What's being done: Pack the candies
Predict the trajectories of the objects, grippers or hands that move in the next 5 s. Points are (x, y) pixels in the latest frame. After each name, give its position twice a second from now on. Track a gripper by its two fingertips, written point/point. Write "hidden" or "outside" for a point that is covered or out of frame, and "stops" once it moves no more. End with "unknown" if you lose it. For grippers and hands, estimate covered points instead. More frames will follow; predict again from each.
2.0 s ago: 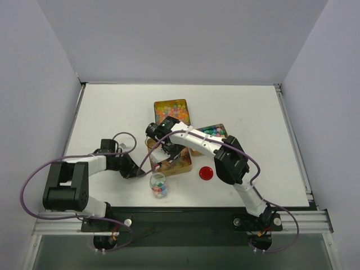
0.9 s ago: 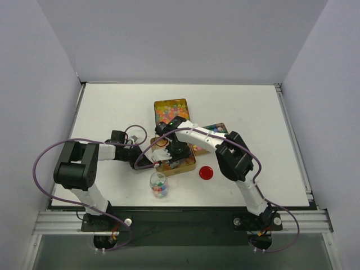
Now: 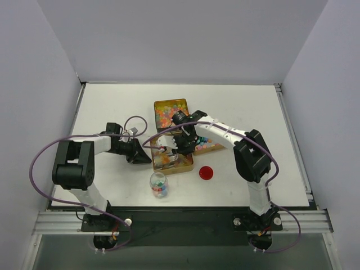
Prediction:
metal scoop: (170, 157) (171, 147) (169, 152) (171, 164) (170, 172) (167, 174) (164, 176) (163, 177) (165, 153) (161, 141) (181, 137)
robot's left gripper: (151, 162)/(152, 161) (146, 155)/(148, 152) (138, 147)/(141, 144) (130, 145)/(139, 139) (128, 148)/(138, 143) (127, 147)/(137, 143) (127, 146)/(137, 142) (127, 146)/(137, 142) (140, 146)/(147, 143) (148, 145)/(156, 141) (134, 135)/(141, 130)
robot's right gripper: (185, 155)/(185, 154) (187, 149)/(187, 148) (185, 146)/(185, 145) (196, 160)/(195, 159) (196, 160)/(195, 159) (195, 157)/(194, 156) (191, 157)/(190, 156) (191, 155)/(191, 154) (191, 140)/(191, 138) (175, 136)/(175, 135) (198, 135)/(198, 134)

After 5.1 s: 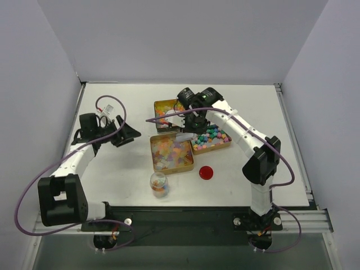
metal scoop: (187, 137) (186, 142) (181, 143) (178, 145) (170, 159) (166, 163) (162, 164) (158, 163) (157, 163) stops
gold tin of pastel gummies: (172, 154) (172, 154) (172, 154) (173, 154) (173, 156) (172, 163) (169, 168) (166, 168) (165, 168) (167, 167) (167, 165)
clear plastic jar: (159, 184) (159, 184) (159, 184) (159, 184) (159, 184) (159, 186) (156, 189) stops
robot's left gripper: (133, 139)/(141, 133) (141, 154)/(141, 154) (150, 160)/(150, 160) (153, 159)/(153, 159) (153, 159)/(153, 159) (153, 154)/(153, 154) (155, 150)/(155, 150) (148, 147)/(148, 147) (135, 166)/(135, 166) (145, 175)/(145, 175) (147, 175)/(147, 175)
robot's right gripper: (200, 134)/(200, 133) (197, 136)/(197, 135) (193, 137)/(193, 136) (192, 136)/(192, 135) (187, 150)/(187, 149) (183, 152)/(183, 151) (177, 157)/(177, 156) (177, 156)/(176, 155) stops

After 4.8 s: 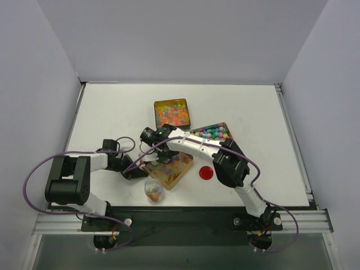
metal scoop: (154, 163) (156, 163) (159, 161) (161, 148) (163, 175) (159, 181) (158, 183) (156, 184) (157, 167) (158, 148) (159, 139)
robot's left gripper: (147, 175)/(147, 175) (147, 173)/(147, 173) (143, 169)/(143, 169) (135, 164)/(139, 157) (127, 159)/(131, 151) (124, 159)/(128, 151) (124, 156)/(127, 147) (124, 155)/(127, 146) (124, 153)/(127, 144) (135, 140)/(138, 135) (151, 138)/(152, 136)
robot's right gripper: (176, 153)/(175, 152) (179, 158)/(178, 157) (179, 162)/(179, 161) (184, 146)/(184, 145) (188, 159)/(187, 158) (186, 156)/(185, 155) (184, 155)/(183, 154) (182, 155)/(181, 154) (180, 150)/(179, 149) (185, 136)/(185, 135) (178, 136)/(178, 134)

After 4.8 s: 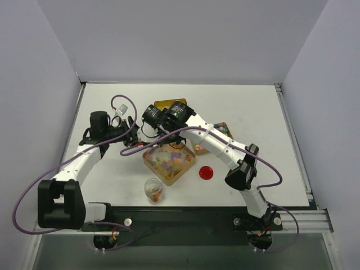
metal scoop: (156, 141) (164, 134) (165, 129) (166, 130) (168, 129) (175, 127) (176, 123) (171, 120) (163, 122) (162, 123) (162, 125)
robot's left gripper: (149, 141)/(153, 136) (154, 133)/(154, 132) (151, 131)/(151, 131) (153, 131)/(153, 131) (155, 131)/(155, 131) (154, 130)/(155, 128) (131, 120)/(134, 115) (146, 131)/(149, 123) (154, 125)/(155, 121) (154, 120)/(154, 120) (154, 121)/(154, 121)
robot's right gripper: (180, 136)/(179, 134) (183, 136)/(183, 134) (188, 130)/(190, 124) (186, 130)/(188, 124) (187, 128)/(188, 126) (187, 129)/(188, 128) (194, 121)/(195, 120) (181, 123)/(182, 121) (175, 125)/(176, 124) (176, 132)/(181, 125) (174, 133)/(176, 128)

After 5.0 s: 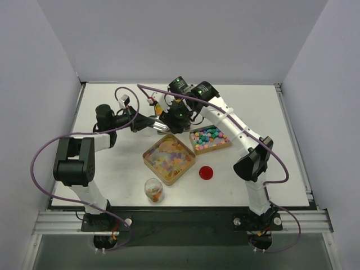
metal scoop: (162, 125) (163, 125) (164, 124) (173, 115) (182, 115) (190, 104) (200, 97) (201, 96) (201, 96) (205, 96) (211, 95)
gold tin of pastel gummies: (169, 160) (169, 160) (169, 160) (169, 160) (169, 160) (169, 160) (165, 158) (151, 153) (138, 148) (131, 144) (133, 140)
robot's left gripper: (154, 121)/(154, 121) (155, 122)/(155, 122) (155, 122)/(155, 122) (131, 120)/(131, 110) (129, 128)/(131, 120) (147, 128)/(153, 127) (148, 142)/(156, 145) (144, 145)/(145, 145) (122, 147)/(123, 147) (112, 141)/(114, 141) (139, 113)/(145, 116)
robot's right gripper: (174, 133)/(176, 128) (174, 131)/(175, 128) (176, 129)/(177, 129) (187, 120)/(188, 119) (197, 114)/(197, 113) (206, 107)/(207, 106) (213, 104)/(214, 103) (213, 104)/(214, 103) (214, 102)/(215, 101) (217, 102)/(218, 101) (223, 101)/(224, 100)

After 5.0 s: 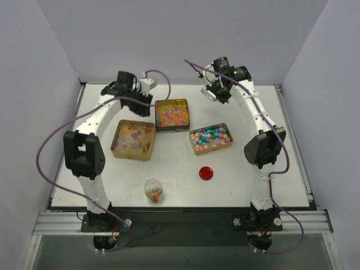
metal scoop: (211, 94) (214, 95) (214, 96) (212, 99) (209, 107) (198, 121) (193, 128) (182, 132) (175, 137) (175, 143) (175, 148)
dark tin of small orange and neon candies: (172, 115) (173, 116) (174, 124) (177, 136) (175, 143) (174, 144) (174, 145) (174, 143) (175, 142) (175, 146) (172, 153)
tin of multicolored round candies: (211, 138) (211, 138) (212, 139) (214, 145) (215, 148) stops
robot's left gripper: (144, 111)/(149, 114) (172, 118)/(172, 118) (168, 137)/(168, 138) (169, 151)/(169, 151) (166, 159)/(166, 159) (142, 129)/(150, 133) (120, 143)/(128, 141) (118, 143)/(127, 141) (121, 143)/(129, 142) (121, 143)/(130, 142) (126, 148)/(127, 148)
robot's right gripper: (223, 101)/(224, 100) (226, 103)/(227, 102) (226, 104)/(227, 103) (224, 106)/(225, 105) (222, 113)/(223, 112) (212, 118)/(212, 117) (205, 113)/(205, 112) (192, 108)/(191, 107) (188, 109)/(187, 108) (187, 118)/(186, 118) (188, 124)/(187, 124)

